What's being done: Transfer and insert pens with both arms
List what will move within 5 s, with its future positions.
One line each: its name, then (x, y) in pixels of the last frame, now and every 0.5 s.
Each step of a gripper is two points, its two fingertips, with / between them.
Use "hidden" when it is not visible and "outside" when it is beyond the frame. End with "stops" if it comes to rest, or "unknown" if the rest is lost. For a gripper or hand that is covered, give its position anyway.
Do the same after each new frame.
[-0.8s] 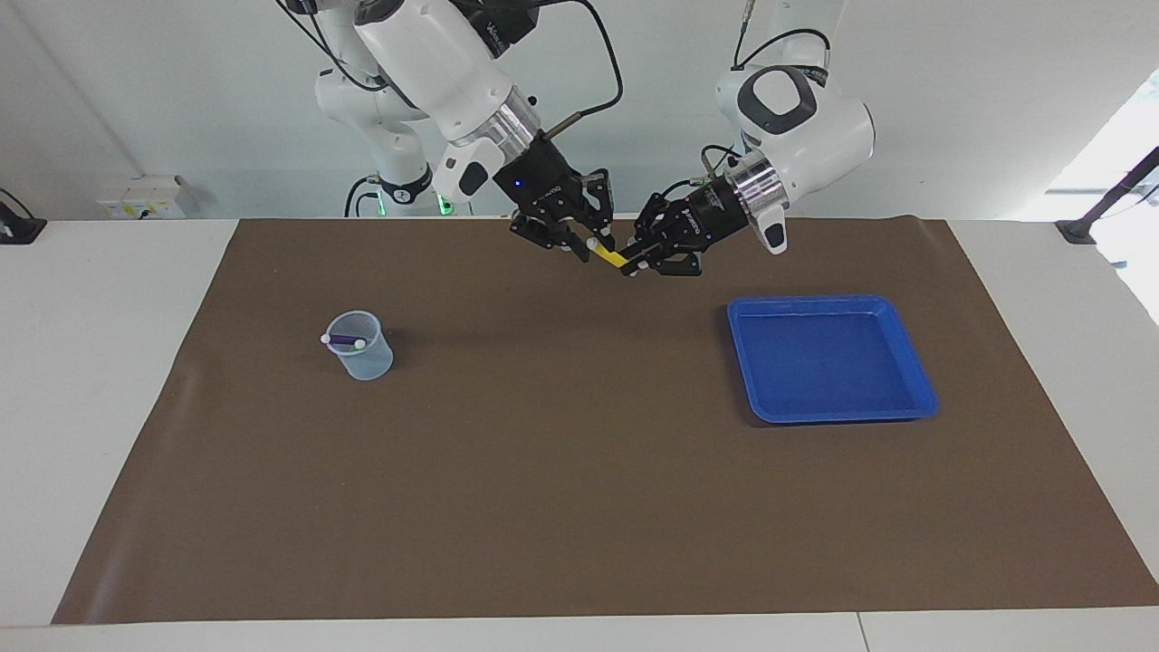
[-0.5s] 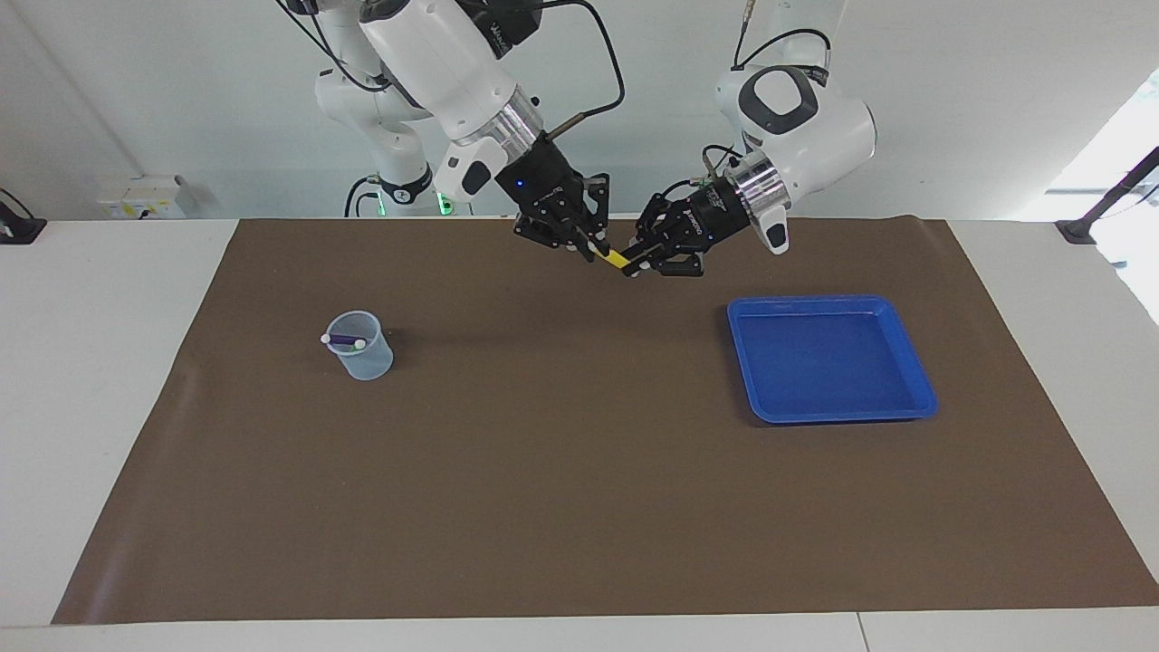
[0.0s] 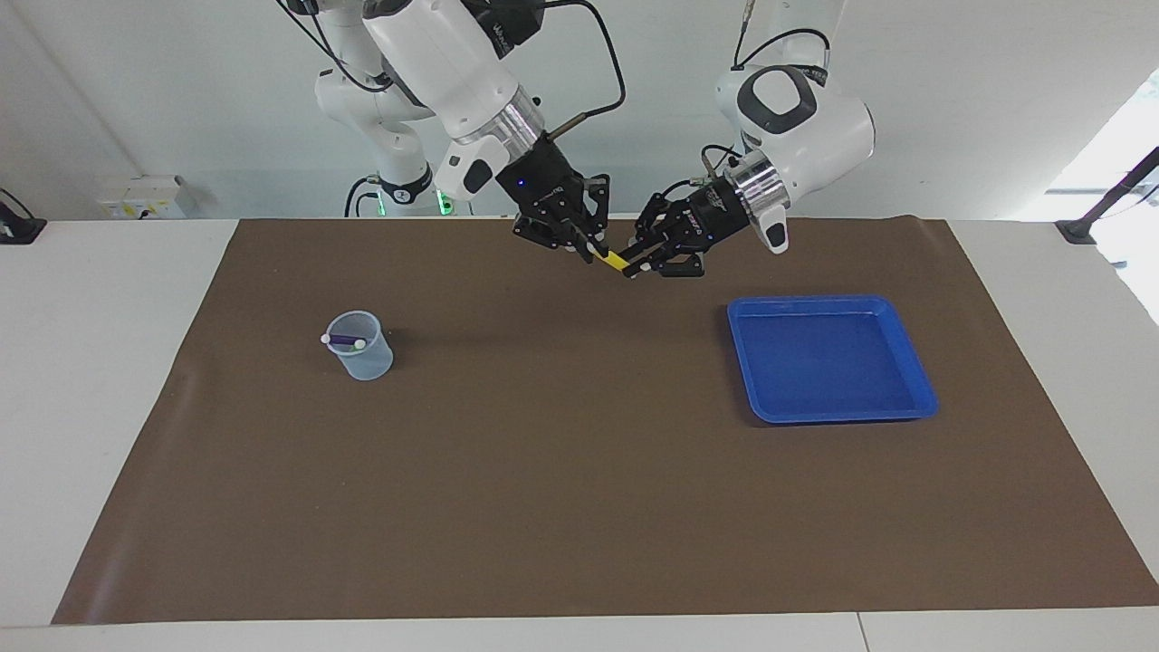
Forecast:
yellow pen: (614, 259) (535, 294) (466, 312) (369, 320) (357, 329) (357, 339) (362, 345) stops
robot's left gripper: (625, 275)/(619, 262) (645, 289)/(619, 240) (680, 306)/(648, 257) (742, 323)/(715, 279) (795, 331)/(766, 289) (808, 333)/(777, 292) (817, 337)/(782, 298) (826, 340)/(800, 304) (829, 328)/(842, 300) (857, 291)/(902, 273) (851, 266)/(902, 253)
robot's right gripper: (592, 258)/(603, 254) (511, 289)/(522, 285) (405, 316)/(416, 315) (344, 314)/(355, 313) (325, 321)/(336, 321) (334, 334)/(344, 334) (341, 339)/(354, 339) (317, 322)/(366, 324) (272, 288)/(331, 292) (244, 264)/(308, 270) (237, 260)/(301, 265)

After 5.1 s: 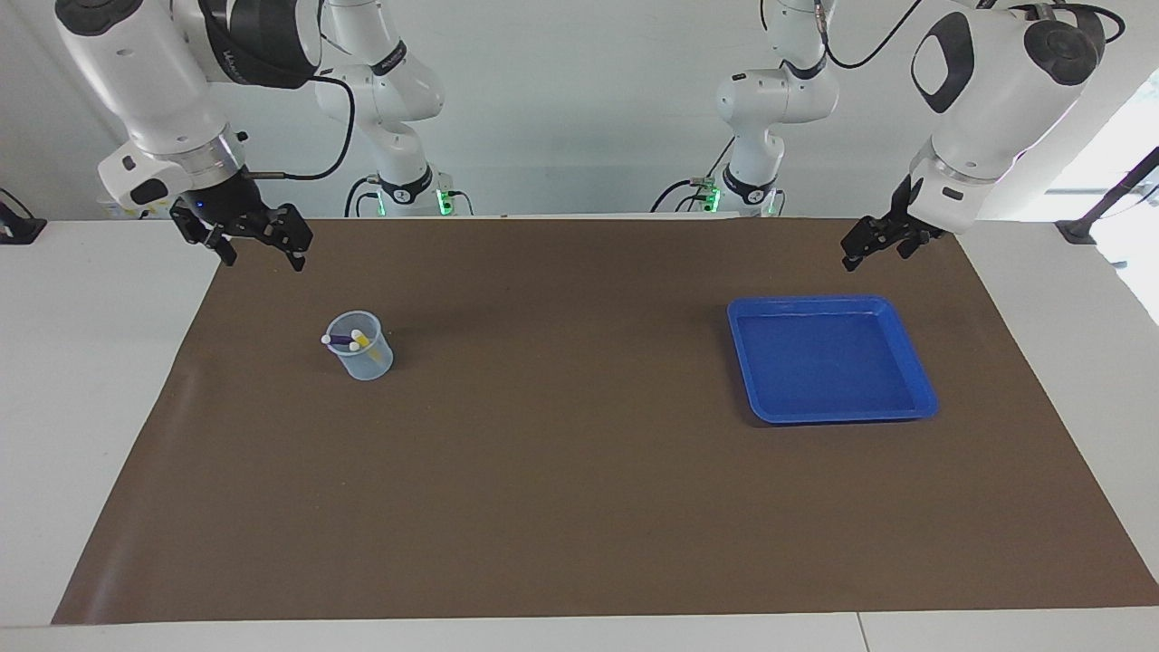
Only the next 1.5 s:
robot's left gripper: (850, 266)/(901, 253) (853, 257)/(905, 245) (844, 202)/(902, 194) (838, 209)/(899, 206)

